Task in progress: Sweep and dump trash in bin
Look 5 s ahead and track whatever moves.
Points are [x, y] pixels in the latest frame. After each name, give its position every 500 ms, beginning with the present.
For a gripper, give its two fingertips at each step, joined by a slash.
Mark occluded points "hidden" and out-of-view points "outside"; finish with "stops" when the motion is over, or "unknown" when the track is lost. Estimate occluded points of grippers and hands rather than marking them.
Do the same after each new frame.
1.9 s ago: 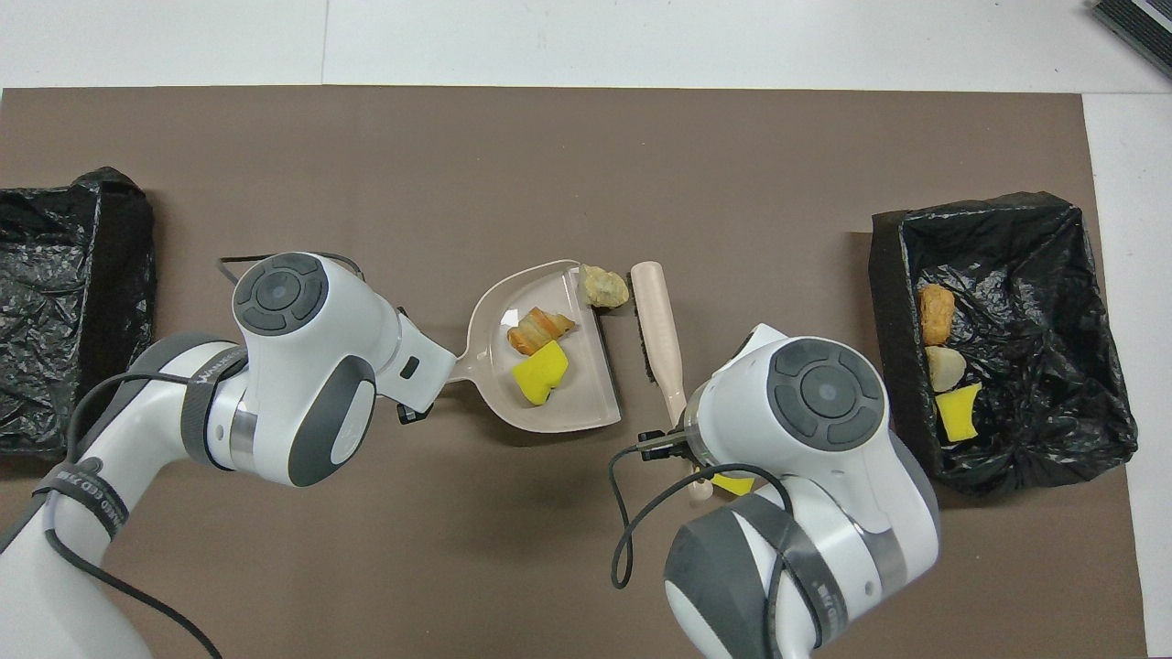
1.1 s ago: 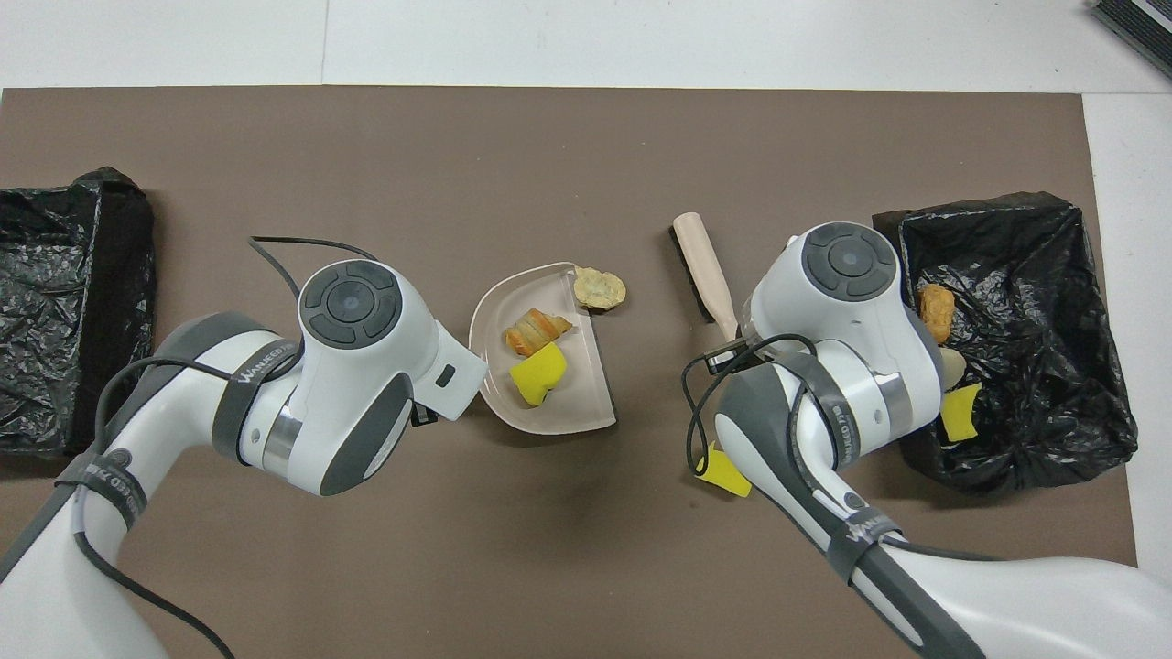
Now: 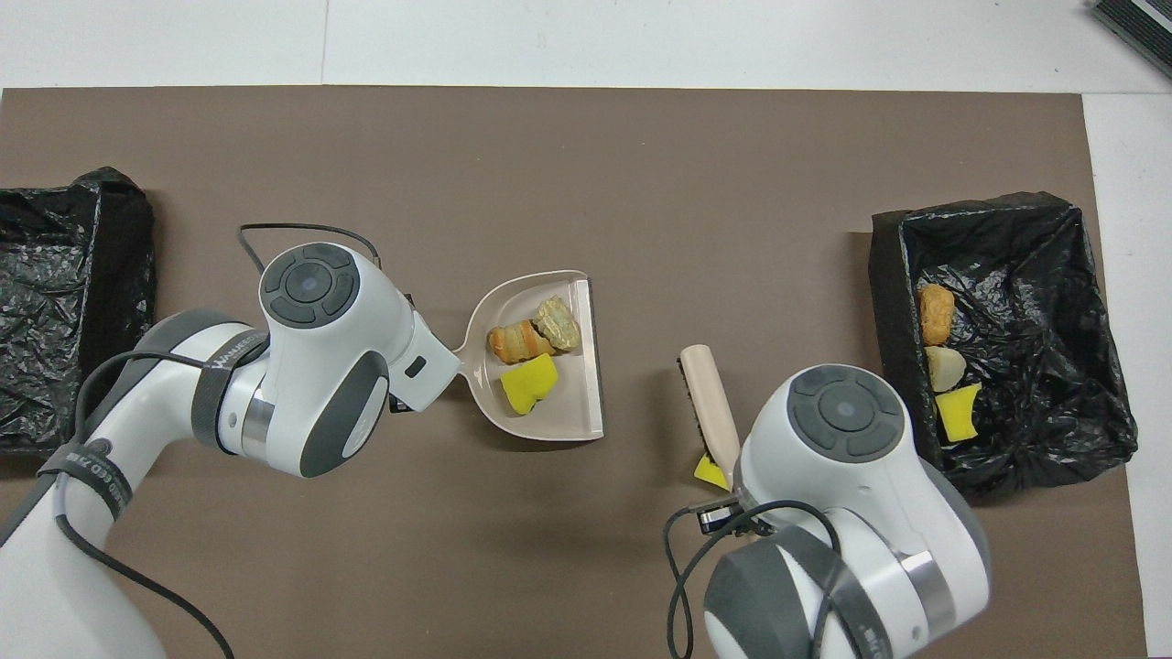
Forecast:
beige dustpan: [518, 359] [522, 398] [568, 441] [578, 454] [573, 440] [547, 407] [485, 377] [386, 327] [260, 301] [68, 307] [18, 296]
beige hand brush: [723, 450] [804, 474] [800, 525] [751, 527] [685, 520] [627, 502] [627, 478] [615, 488] [553, 544] [525, 574] [535, 562]
striped orange croissant: [518, 341] [520, 380] [562, 424] [570, 438] [566, 422] [542, 388] [487, 358] [394, 307] [270, 283] [92, 289] hidden
pale bread piece: [557, 324] [560, 363] [602, 403] [610, 416] [603, 402] [577, 372] [523, 344] [429, 294] [307, 268] [123, 275] [36, 277]
yellow sponge chunk: [529, 383] [533, 424] [576, 468] [585, 481] [571, 462] [527, 419] [466, 387] [366, 335] [236, 310] [53, 318] hidden
notched yellow sponge piece: [727, 469] [727, 469] [727, 469] [710, 469] [645, 464] [564, 450] [508, 423] [406, 381] [280, 358] [104, 366] hidden
robot's left gripper: [418, 375]/[417, 351] [427, 426]/[426, 401] [475, 479]/[472, 454] [478, 488]/[474, 463] [479, 468]/[474, 443] [448, 436]/[444, 412] [382, 397]/[381, 373] [273, 339]/[275, 312] [102, 307]/[106, 279] outside outside
robot's right gripper: [760, 521]/[739, 525] [824, 551]/[804, 549] [810, 605]/[789, 601] [734, 587]/[715, 585] [658, 592]/[638, 593] [635, 574]/[615, 576] [658, 539]/[635, 542] [633, 560]/[610, 563] [554, 626]/[532, 628] stops

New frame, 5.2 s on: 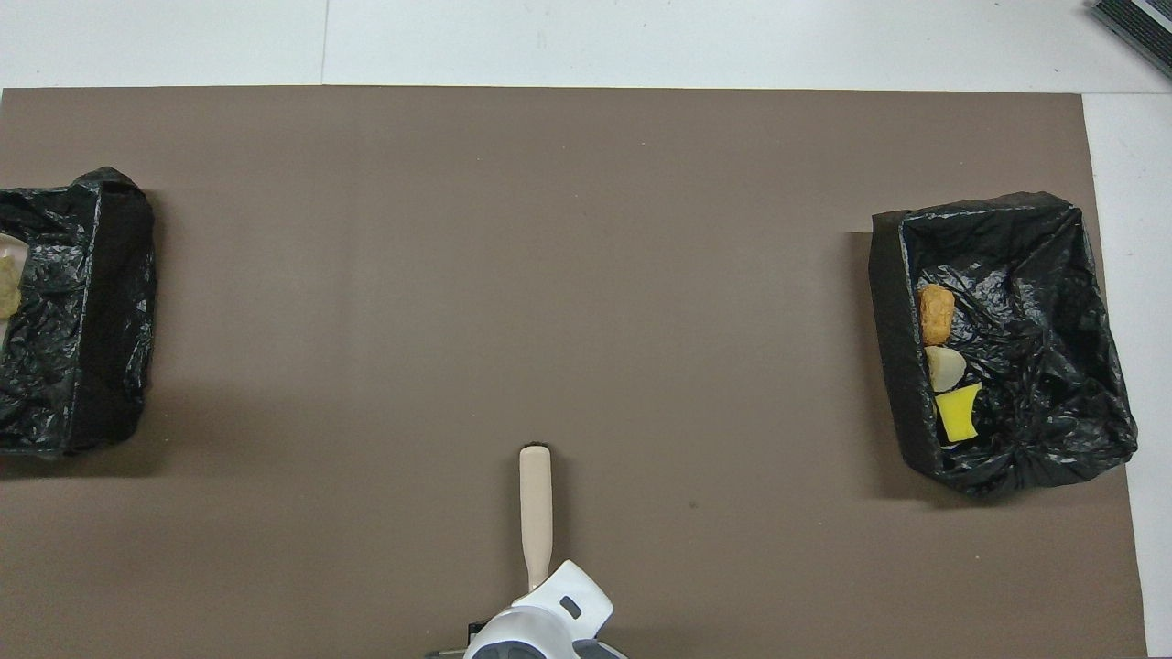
beige dustpan: [0, 293] hidden hidden [51, 300] [245, 291] [346, 283] [456, 283] [523, 294] [562, 300] stops
pale bread piece: [6, 278] [9, 303] [9, 304] hidden hidden hidden hidden hidden [9, 304] hidden [9, 304]
robot's left gripper: outside outside outside outside [144, 330]/[132, 303] [367, 354]/[343, 339] [537, 357]/[512, 353] [565, 367]/[519, 365] [453, 280]/[380, 285] [316, 250]/[236, 249] [122, 283]/[28, 281]
robot's right gripper: [557, 621]/[523, 622] [574, 549]/[509, 543] [688, 453]/[604, 442] [885, 345]/[789, 342] [972, 283]/[865, 285] [1003, 296]/[894, 296] [1054, 302]/[944, 297] [1066, 316]/[956, 312] [1068, 323]/[959, 318] [1068, 322]/[962, 314] [1075, 322]/[969, 312]

